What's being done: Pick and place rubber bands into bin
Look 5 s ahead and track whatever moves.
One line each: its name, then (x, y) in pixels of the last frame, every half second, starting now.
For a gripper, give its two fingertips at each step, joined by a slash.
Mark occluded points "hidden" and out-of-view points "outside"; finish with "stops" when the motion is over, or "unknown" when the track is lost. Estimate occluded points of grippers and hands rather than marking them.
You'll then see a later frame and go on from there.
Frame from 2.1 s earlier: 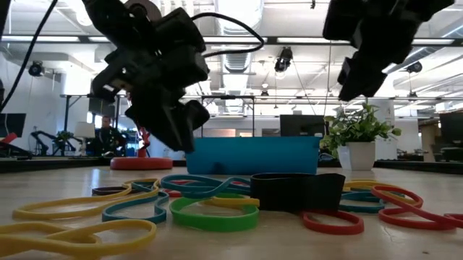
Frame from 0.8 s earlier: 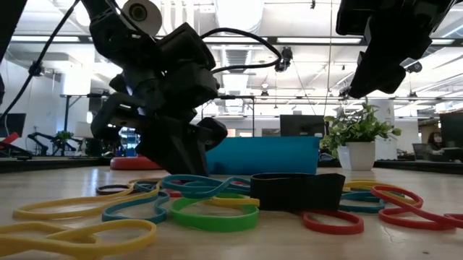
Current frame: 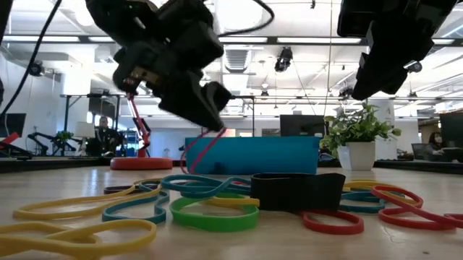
thin red rubber band: (203, 154) (232, 129) (261, 104) (260, 126) (271, 108) (248, 130) hidden hidden hidden hidden hidden
robot's left gripper: (218, 127)/(218, 127) (240, 89)/(240, 89) (261, 69)/(261, 69) (255, 107)/(255, 107) (265, 79)/(265, 79) (253, 106)/(253, 106) (250, 110)/(252, 109) (225, 125)/(225, 113) (185, 149)/(179, 137) (174, 158)/(168, 147) (176, 153)/(170, 142)
robot's right gripper: (357, 95)/(355, 100) (356, 95)/(354, 100) (350, 96)/(348, 100) (344, 95)/(343, 99) (345, 98)/(344, 101) (343, 99)/(343, 102) (343, 99)/(342, 102) (355, 117)/(353, 119) (333, 155)/(329, 156) (295, 175)/(291, 174) (290, 183)/(288, 183)

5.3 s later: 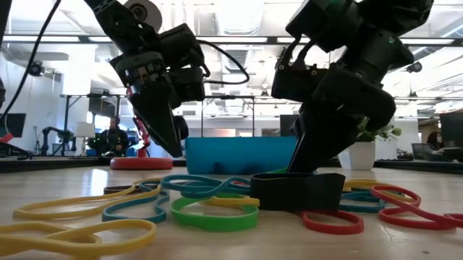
thin green rubber band: (284, 174) (285, 172) (289, 153) (284, 111) (281, 118) hidden hidden hidden hidden hidden hidden
robot's left gripper: (176, 155)/(171, 144) (177, 155)/(173, 144) (179, 155)/(174, 143) (184, 153)/(180, 141) (199, 144)/(196, 132) (199, 144)/(196, 132) (183, 142)/(174, 127) (182, 143)/(171, 129) (177, 138)/(165, 134) (165, 163)/(153, 161) (168, 171)/(155, 170)
robot's right gripper: (288, 183)/(287, 183) (288, 184)/(288, 184) (283, 148)/(283, 148) (274, 98)/(274, 98) (274, 109)/(274, 109) (276, 117)/(278, 119) (304, 108)/(300, 116) (333, 99)/(332, 108) (358, 101)/(356, 106) (374, 121)/(372, 124) (375, 124)/(373, 126)

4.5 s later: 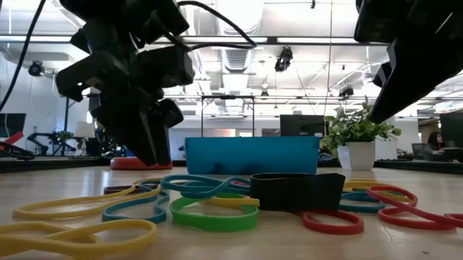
yellow rubber band: (88, 201) (88, 201) (88, 201) (88, 201) (89, 200) (90, 200) (123, 179) (200, 116) (223, 96) (225, 131) hidden
robot's left gripper: (165, 163)/(153, 161) (168, 171)/(155, 170) (166, 173)/(159, 172) (164, 177)/(158, 177) (169, 180)/(163, 181) (167, 178)/(167, 178) (183, 134)/(183, 134) (213, 61)/(213, 61) (230, 68)/(230, 68) (227, 112)/(227, 112) (206, 113)/(207, 111)
robot's right gripper: (374, 121)/(372, 124) (375, 124)/(373, 126) (375, 124)/(373, 126) (375, 125)/(373, 127) (375, 125)/(373, 127) (373, 125)/(371, 126) (373, 125)/(371, 126) (369, 123)/(368, 125) (356, 118)/(356, 120) (343, 109)/(345, 112) (341, 107)/(344, 111)

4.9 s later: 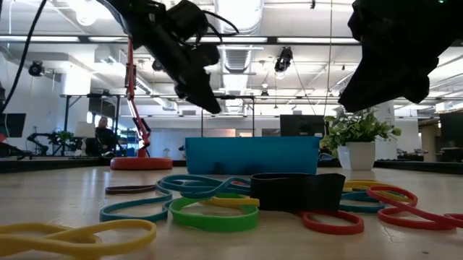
yellow rubber band: (370, 190) (370, 190) (370, 190) (370, 190) (370, 190) (370, 190) (370, 191) (366, 166) (323, 96) (288, 75) (280, 88)
robot's left gripper: (215, 112)/(217, 111) (174, 115)/(173, 111) (153, 125)/(153, 120) (154, 116)/(155, 110) (150, 113)/(149, 106) (149, 114)/(149, 107) (143, 120)/(143, 113) (146, 119)/(145, 111) (149, 117)/(149, 110) (162, 108)/(162, 100) (169, 102)/(169, 93)
robot's right gripper: (340, 107)/(344, 112) (330, 112)/(328, 115) (326, 160)/(322, 160) (318, 170)/(311, 168) (375, 154)/(353, 159) (359, 146)/(346, 151) (373, 192)/(360, 194) (368, 171)/(368, 171) (320, 53)/(320, 53) (280, 36)/(280, 36) (262, 69)/(262, 69)

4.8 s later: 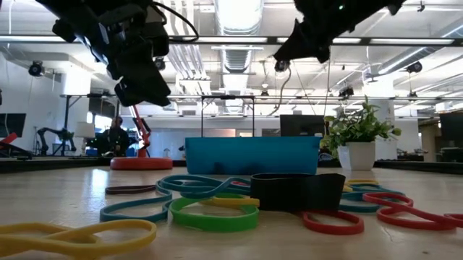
robot's left gripper: (167, 103)/(168, 95) (170, 102)/(170, 93) (169, 102)/(170, 93) (158, 101)/(154, 90) (124, 81)/(110, 59) (158, 91)/(131, 55) (143, 181)/(98, 150) (148, 207)/(111, 190) (140, 220)/(99, 208) (131, 224)/(83, 217) (151, 252)/(113, 256)
robot's right gripper: (273, 60)/(274, 60) (239, 93)/(239, 93) (231, 120)/(232, 120) (241, 101)/(242, 107) (322, 76)/(316, 85) (422, 69)/(411, 76) (462, 70)/(449, 78) (451, 71)/(440, 78) (445, 73)/(435, 79) (440, 77)/(431, 82) (438, 76)/(430, 82)

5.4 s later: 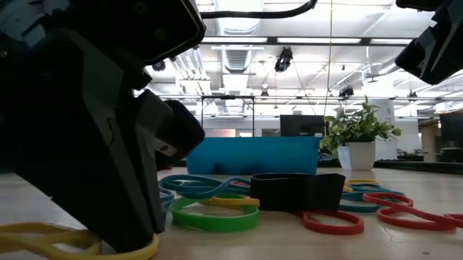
yellow rubber band: (74, 244) (81, 198) (168, 102) (235, 58) (230, 95) (225, 119) (218, 134) hidden hidden hidden hidden
robot's left gripper: (142, 256)/(141, 256) (171, 131)/(171, 131) (212, 16)/(212, 16) outside (239, 58)/(239, 58) (223, 94)/(223, 94) (222, 117)/(222, 117) (223, 113)/(224, 112) (198, 75)/(196, 68) (182, 72)/(180, 65) (174, 78)/(172, 70)
robot's right gripper: (437, 77)/(429, 83) (433, 78)/(426, 84) (424, 78)/(418, 83) (406, 77)/(401, 81) (370, 70)/(369, 74) (355, 63)/(356, 67) (347, 64)/(349, 68) (346, 75)/(348, 78) (347, 100)/(346, 104) (334, 121)/(328, 128) (333, 179)/(329, 181)

